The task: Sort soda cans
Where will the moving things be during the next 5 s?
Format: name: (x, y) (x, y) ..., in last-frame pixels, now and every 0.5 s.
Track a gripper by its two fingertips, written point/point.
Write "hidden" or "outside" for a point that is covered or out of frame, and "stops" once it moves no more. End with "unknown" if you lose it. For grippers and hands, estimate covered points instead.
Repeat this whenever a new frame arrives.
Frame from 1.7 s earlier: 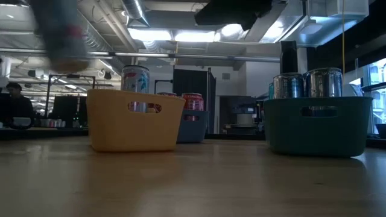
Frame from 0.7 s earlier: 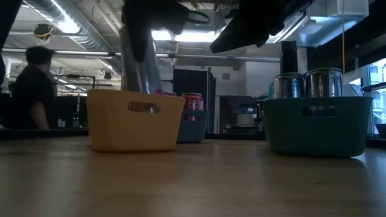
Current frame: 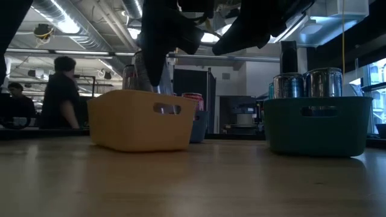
white Celsius can: (157, 98) (163, 100) stops
robot's left gripper: (150, 96)/(153, 88) (156, 98)/(160, 90) (156, 64)/(160, 52) (101, 54)/(103, 55) (105, 91)/(113, 86) (116, 109)/(120, 107) (124, 117)/(129, 115) (124, 111)/(129, 108) (121, 68)/(124, 62) (127, 65)/(130, 58) (131, 61)/(134, 54)
robot's right gripper: (214, 53)/(214, 53) (214, 53)/(214, 54) (214, 53)/(214, 54) (215, 54)/(215, 55) (212, 56)/(212, 56) (202, 82)/(203, 82) (202, 85)/(202, 85) (200, 75)/(201, 75) outside outside outside

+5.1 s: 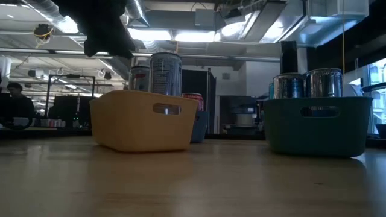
white Celsius can: hidden hidden hidden hidden hidden hidden hidden hidden hidden (152, 0) (168, 0)
robot's left gripper: (132, 60)/(135, 53) (132, 60)/(134, 53) (132, 60)/(134, 53) (132, 60)/(134, 53) (132, 60)/(134, 53) (132, 60)/(135, 53) (132, 59)/(135, 52) (129, 43)/(130, 33) (124, 4)/outside outside (150, 17)/outside

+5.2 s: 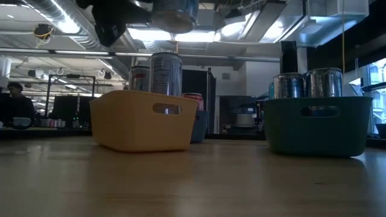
white Celsius can: (165, 100) (166, 100) (165, 100) (165, 100) (165, 100) (165, 100) (177, 100) (188, 100) (197, 100) (191, 98) (187, 99)
white Celsius can: (176, 0) (166, 5) (163, 12) (163, 12) (163, 12) (163, 12) (166, 31) (169, 49) (171, 66) (168, 79) (165, 91)
robot's left gripper: (156, 20)/(155, 4) (108, 35)/(107, 23) (96, 90)/(102, 87) (101, 101)/(107, 98) (103, 104)/(113, 100) (95, 120)/(104, 117) (88, 118)/(99, 109) (84, 115)/(94, 105) stops
robot's right gripper: outside outside outside outside outside outside outside outside/(151, 11) (151, 18)/(162, 28) (144, 47)/(157, 54) (140, 60)/(159, 67)

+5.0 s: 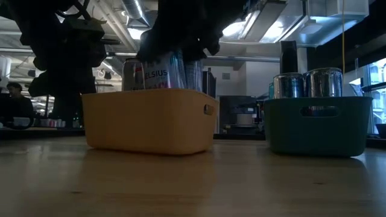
white Celsius can: (165, 91) (169, 91) (173, 92) stops
robot's right gripper: (140, 61)/(159, 68) (150, 53)/(166, 61) (182, 15)/(191, 29) (236, 11)/(242, 16) (262, 49)/(274, 46) (270, 68)/(285, 61) (282, 92)/(298, 88) (284, 99)/(300, 95) (283, 105)/(298, 103) (285, 105)/(296, 103) (260, 63)/(269, 65)

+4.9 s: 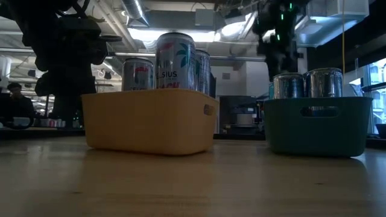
yellow plastic basket: (151, 122) (151, 122) (149, 122) (149, 122) (149, 122) (149, 122) (149, 122) (149, 122) (149, 122) (147, 122) (140, 121)
white Celsius can: (193, 99) (193, 99) (191, 99) (191, 99) (191, 99) (191, 99) (191, 99) (191, 99) (191, 99) (188, 99) (174, 97)
white Celsius can: (176, 92) (176, 92) (176, 92) (177, 92) (179, 92) (181, 92) (179, 92) (177, 92) (177, 92) (173, 91) (150, 90)
white Celsius can: (274, 78) (215, 28) (144, 0) (144, 24) (144, 47) (144, 75) (136, 89) (128, 95) stops
robot's left gripper: (86, 114)/(93, 105) (86, 114)/(93, 105) (77, 72)/(79, 57) (61, 70)/(61, 57) (69, 71)/(70, 60) (71, 71)/(72, 60) (71, 71)/(73, 60) (72, 71)/(73, 60) (48, 79)/(43, 63) (19, 93)/(4, 74) (56, 120)/(56, 109)
robot's right gripper: (273, 82)/(282, 82) (224, 7)/(229, 18) outside outside (152, 9)/(161, 23) (147, 51)/(157, 58) (138, 63)/(152, 70) (136, 34)/(152, 49) outside/(219, 13) (240, 100)/(239, 89) (217, 121)/(221, 107)

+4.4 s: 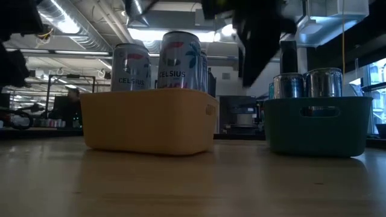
yellow plastic basket: (149, 122) (141, 121) (133, 121) (125, 120) (119, 119) (112, 118) (114, 120) stops
white Celsius can: (191, 99) (177, 97) (162, 96) (148, 94) (139, 93) (129, 92) (133, 94) (136, 94) stops
white Celsius can: (177, 92) (155, 90) (132, 89) (110, 88) (99, 89) (88, 90) (94, 92) stops
robot's left gripper: (21, 85)/(6, 64) (53, 113)/(51, 101) (65, 135)/(69, 128) (66, 140)/(74, 137) (75, 137)/(84, 137) (83, 130)/(92, 131) (77, 136)/(86, 137) (61, 140)/(68, 141) (59, 137)/(66, 138) stops
robot's right gripper: (247, 83)/(243, 75) (223, 118)/(226, 104) (200, 124)/(207, 113) (166, 115)/(178, 110) (142, 124)/(157, 121) (129, 112)/(147, 112) (143, 122)/(159, 119) (160, 101)/(173, 99) (278, 35)/(279, 48) (373, 55)/(369, 59) outside/(375, 114)

